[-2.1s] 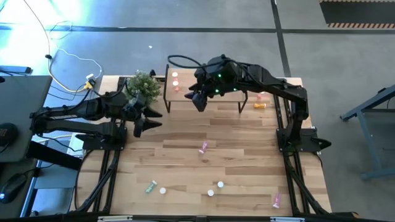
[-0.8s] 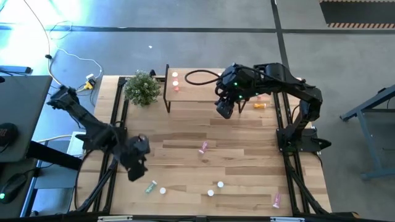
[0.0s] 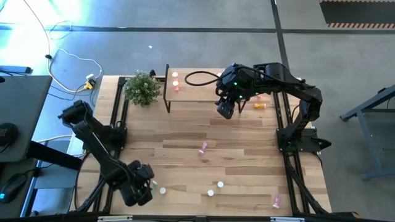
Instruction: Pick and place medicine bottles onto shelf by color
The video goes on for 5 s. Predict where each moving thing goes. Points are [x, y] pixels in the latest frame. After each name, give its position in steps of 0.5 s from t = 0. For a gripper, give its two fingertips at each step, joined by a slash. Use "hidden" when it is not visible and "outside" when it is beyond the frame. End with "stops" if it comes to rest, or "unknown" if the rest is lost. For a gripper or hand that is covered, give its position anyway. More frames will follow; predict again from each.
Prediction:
green bottle with white cap: [151, 187] [151, 187] hidden hidden [153, 183] [163, 160] [172, 129] [167, 113] [162, 106] stops
robot's left gripper: [148, 180]/[151, 189] [149, 179]/[153, 188] [151, 178]/[156, 186] [151, 180]/[153, 184] [155, 180]/[156, 183] [167, 158]/[169, 161] [176, 128]/[177, 131] [171, 111]/[172, 115] [165, 103]/[166, 107] stops
robot's right gripper: [216, 104]/[220, 97] [216, 104]/[220, 97] [216, 104]/[220, 97] [216, 104]/[220, 97] [216, 104]/[219, 97] [213, 105]/[217, 95] [203, 116]/[205, 104] [196, 127]/[199, 114] [191, 130]/[194, 117] [202, 128]/[204, 116] [212, 123]/[213, 111]

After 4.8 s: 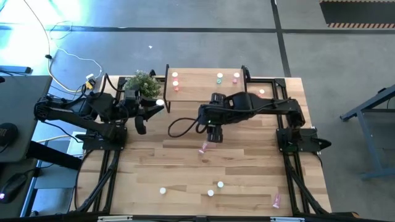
green bottle with white cap: [160, 105] [166, 105] [171, 104] [178, 106] [187, 110] [192, 112] [194, 111] stops
robot's left gripper: [164, 102]/[165, 106] [163, 100]/[164, 104] [172, 99]/[173, 103] [181, 102]/[182, 106] [191, 107]/[191, 111] [197, 109]/[198, 113] [198, 108]/[199, 112] [198, 106]/[199, 110] [198, 107]/[199, 112] [198, 108]/[199, 112] [198, 104]/[200, 115]
robot's right gripper: [207, 125]/[209, 113] [215, 118]/[217, 106] [205, 109]/[208, 98] [194, 116]/[193, 104] [194, 118]/[193, 106] [195, 120]/[193, 112] [195, 119]/[193, 112] [193, 116]/[192, 111] stops

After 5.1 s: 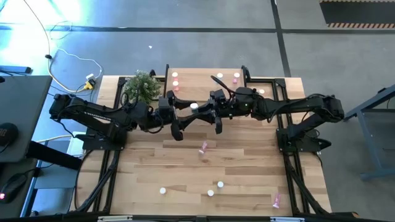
green bottle with white cap: [194, 109] [196, 105] [220, 77] [228, 77] [228, 88] [223, 93] [221, 91] [220, 88] stops
robot's left gripper: [197, 103]/[200, 115] [188, 96]/[192, 108] [176, 90]/[180, 102] [173, 91]/[178, 104] [172, 84]/[177, 96] [171, 81]/[176, 92] stops
robot's right gripper: [192, 114]/[192, 112] [193, 110]/[194, 107] [215, 80]/[217, 77] [225, 79]/[228, 77] [225, 90]/[228, 88] [219, 93]/[221, 92] [216, 89]/[218, 88] [217, 88]/[220, 88] stops

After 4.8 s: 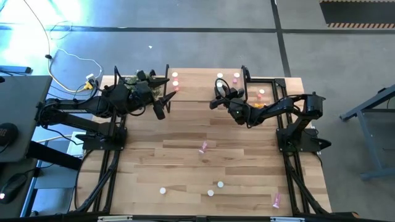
robot's left gripper: [170, 80]/[176, 91] [170, 80]/[176, 91] [170, 80]/[176, 91] [170, 80]/[176, 91] [170, 80]/[176, 91] [170, 80]/[176, 91] [174, 91]/[178, 103] [175, 96]/[177, 108] [172, 128]/[170, 139] [162, 151]/[163, 162] [160, 170]/[160, 182]
robot's right gripper: [214, 88]/[221, 86] [216, 87]/[222, 85] [215, 87]/[222, 85] [214, 87]/[222, 85] [216, 84]/[224, 81] [211, 80]/[220, 76] [221, 79]/[230, 74] [238, 75]/[247, 72] [239, 91]/[247, 86] stops

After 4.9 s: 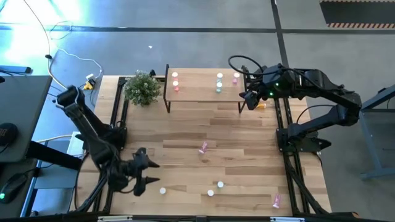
orange bottle with white cap: [163, 191] [163, 191] [163, 191] [163, 191] [163, 191] [164, 191] [174, 184] [186, 168] [195, 135] [195, 105] [194, 92]
robot's left gripper: [160, 167]/[160, 179] [163, 180]/[164, 192] [165, 185]/[165, 197] [166, 186]/[167, 196] [166, 187]/[166, 194] [167, 189]/[167, 194] [177, 184]/[177, 189] [190, 168]/[190, 173] [199, 133]/[200, 138] [197, 98]/[199, 102] [190, 70]/[191, 75]
robot's right gripper: [239, 94]/[246, 88] [239, 94]/[246, 88] [239, 94]/[246, 88] [239, 94]/[246, 88] [239, 94]/[246, 88] [239, 94]/[246, 88] [239, 94]/[246, 88] [237, 92]/[244, 86] [235, 90]/[242, 84] [230, 90]/[237, 84] [228, 91]/[235, 85]

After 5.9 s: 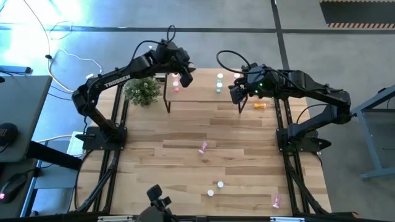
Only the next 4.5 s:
orange bottle with white cap: [191, 68] [193, 72] [194, 75] [194, 77] [194, 78] hidden hidden [194, 78] stops
robot's left gripper: [193, 65]/[195, 69] [195, 72]/[197, 76] [196, 75]/[198, 79] [195, 75]/[197, 78] [194, 73]/[198, 79] [194, 68]/[199, 76] [189, 60]/[194, 68] [183, 59]/[187, 69] stops
robot's right gripper: [229, 87]/[237, 82] [229, 87]/[237, 82] [229, 87]/[237, 82] [229, 87]/[237, 82] [229, 87]/[237, 82] [230, 84]/[239, 79] [239, 71]/[249, 67] [262, 58]/[273, 58] [266, 64]/[275, 65] [263, 72]/[271, 69]

